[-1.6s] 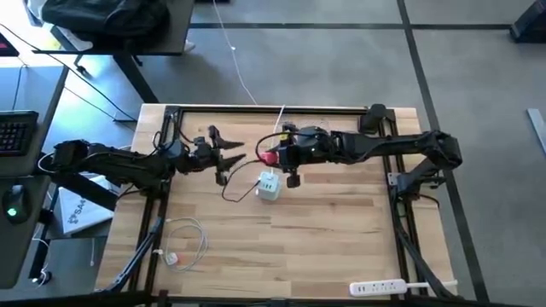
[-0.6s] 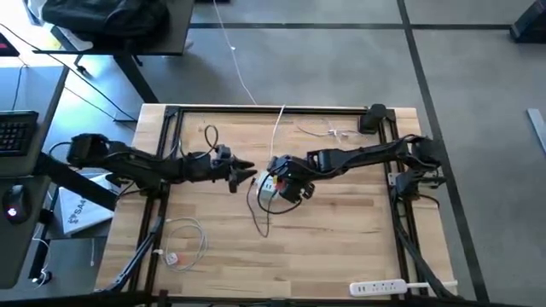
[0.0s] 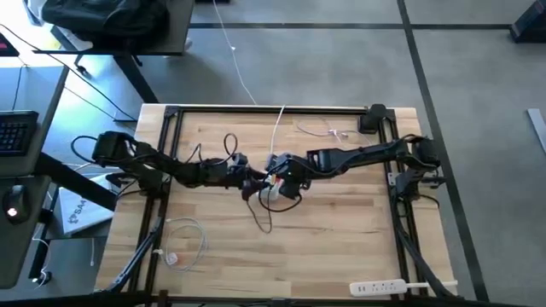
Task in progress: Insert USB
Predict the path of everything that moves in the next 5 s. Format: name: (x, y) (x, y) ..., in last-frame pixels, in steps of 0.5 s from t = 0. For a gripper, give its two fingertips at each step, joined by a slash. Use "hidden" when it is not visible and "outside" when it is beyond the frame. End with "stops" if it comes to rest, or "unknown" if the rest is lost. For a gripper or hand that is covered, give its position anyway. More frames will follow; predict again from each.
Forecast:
pink charger with black cable: (276, 182) (273, 180) (269, 178) (267, 177) (265, 175) (261, 168) (257, 162) (248, 156) (234, 153) (232, 159) (234, 159)
left gripper: (269, 175)/(270, 184) (269, 173)/(270, 183) (270, 172)/(269, 182) (269, 173)/(268, 181) (267, 171)/(266, 179) (262, 165)/(263, 173) (257, 158)/(259, 166) (247, 152)/(250, 161) (233, 149)/(236, 159) (232, 154)/(233, 166) (234, 154)/(236, 167)
right gripper: (275, 176)/(275, 188) (271, 174)/(272, 186) (269, 173)/(270, 184) (268, 170)/(270, 186) (267, 167)/(271, 185) (269, 160)/(274, 179) (271, 153)/(276, 173) (265, 148)/(269, 169) (249, 146)/(248, 167) (240, 144)/(239, 166) (238, 149)/(238, 166)

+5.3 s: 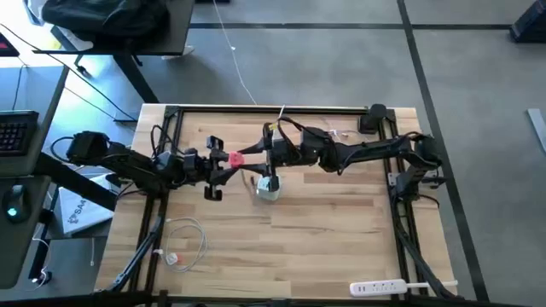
pink charger with black cable: (235, 159) (236, 160) (237, 160) (241, 160) (244, 161) (247, 161) stops
left gripper: (235, 154)/(238, 168) (236, 155)/(240, 169) (238, 156)/(241, 169) (241, 156)/(244, 169) (244, 157)/(246, 169) (246, 157)/(249, 170) (247, 157)/(250, 169) (248, 156)/(250, 168) (249, 155)/(252, 167) (249, 155)/(253, 169) (252, 156)/(256, 171)

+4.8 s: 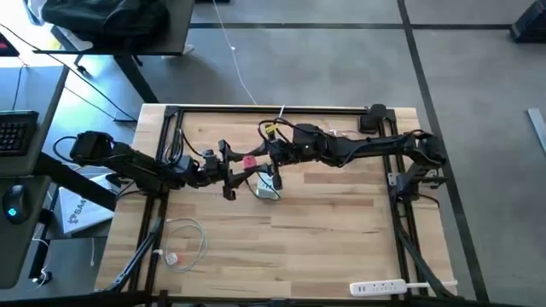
pink charger with black cable: (249, 162) (250, 163) (251, 164) (253, 165) (256, 165) (259, 165) (278, 177) (293, 191) (293, 195) (293, 196) (288, 194)
left gripper: (250, 156)/(254, 170) (254, 157)/(257, 172) (257, 157)/(260, 173) (258, 158)/(261, 173) (257, 158)/(260, 174) (257, 158)/(259, 174) (256, 165)/(258, 180) (256, 172)/(258, 187) (253, 177)/(257, 192) stops
right gripper: (244, 154)/(247, 170) (245, 156)/(248, 171) (246, 158)/(249, 172) (248, 158)/(251, 172) (251, 159)/(254, 172) (254, 159)/(258, 172) (275, 171)/(278, 183) (292, 186)/(293, 197) (293, 191)/(294, 202) (290, 190)/(290, 200) (286, 187)/(283, 195)

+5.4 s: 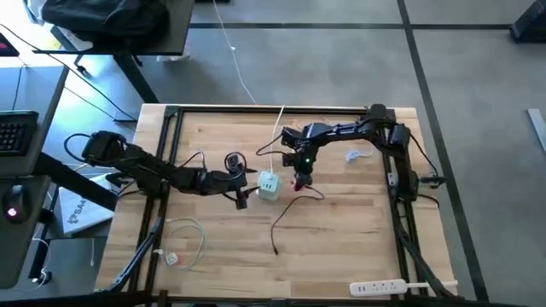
pink charger with black cable: (297, 184) (299, 192) (304, 189) (309, 185) (310, 184) (309, 184) (308, 183) (308, 183) (306, 182) stops
left gripper: (258, 171)/(260, 187) (267, 175)/(266, 192) (269, 173)/(267, 190) stops
right gripper: (295, 181)/(297, 191) (298, 188)/(300, 198) (303, 184)/(305, 195) (308, 180)/(310, 192) (309, 179)/(311, 191) (308, 179)/(310, 191) (307, 178)/(309, 191) stops

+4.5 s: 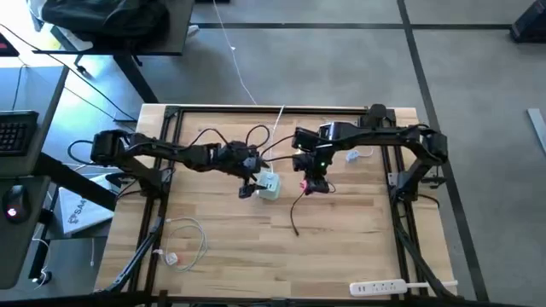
pink charger with black cable: (305, 187) (304, 186) (303, 186) (301, 186) (299, 189) (295, 196) (291, 196) (291, 196) (292, 197) (293, 200) (294, 202)
mint green power cube: (269, 186) (269, 186) (269, 186) (269, 187) (270, 187) (274, 187) (276, 190) (276, 191) (277, 192) (279, 198) (280, 203)
left gripper: (270, 167)/(267, 188) (270, 170)/(267, 191) (271, 173)/(269, 195) (273, 175)/(272, 197) (274, 176)/(272, 197) (279, 177)/(274, 197) (282, 180)/(275, 199) (282, 181)/(275, 200) (283, 182)/(276, 201) (286, 186)/(278, 205) (287, 191)/(279, 209)
right gripper: (305, 182)/(307, 194) (304, 181)/(306, 194) (303, 181)/(305, 194) (301, 181)/(303, 194) (299, 184)/(301, 197) (295, 191)/(297, 204) (291, 191)/(292, 203) (290, 190)/(290, 202) (291, 191)/(290, 202) (292, 194)/(291, 205) (292, 196)/(293, 209)

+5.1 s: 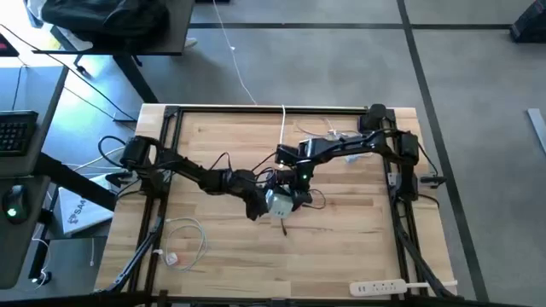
pink charger with black cable: (294, 202) (296, 200) (297, 198) (290, 193) (278, 188) (266, 182) (266, 182) (267, 181) (267, 182) (268, 184) (270, 185)
mint green power cube: (280, 204) (280, 201) (280, 199) (272, 195) (260, 188) (247, 181) (247, 181) (248, 180) (248, 180) (250, 183) (252, 185)
left gripper: (288, 192)/(279, 210) (288, 190)/(280, 208) (288, 188)/(279, 206) (279, 183)/(273, 202) (266, 177)/(264, 197) (253, 170)/(254, 192) (253, 170)/(255, 192) (253, 169)/(255, 191) (253, 169)/(256, 192) (256, 172)/(258, 194) (258, 174)/(259, 196)
right gripper: (293, 197)/(293, 210) (294, 194)/(295, 208) (300, 190)/(302, 206) (298, 182)/(301, 200) (289, 174)/(291, 190) (280, 165)/(282, 180) (278, 173)/(280, 182) (277, 175)/(279, 184) (272, 177)/(273, 184) stops

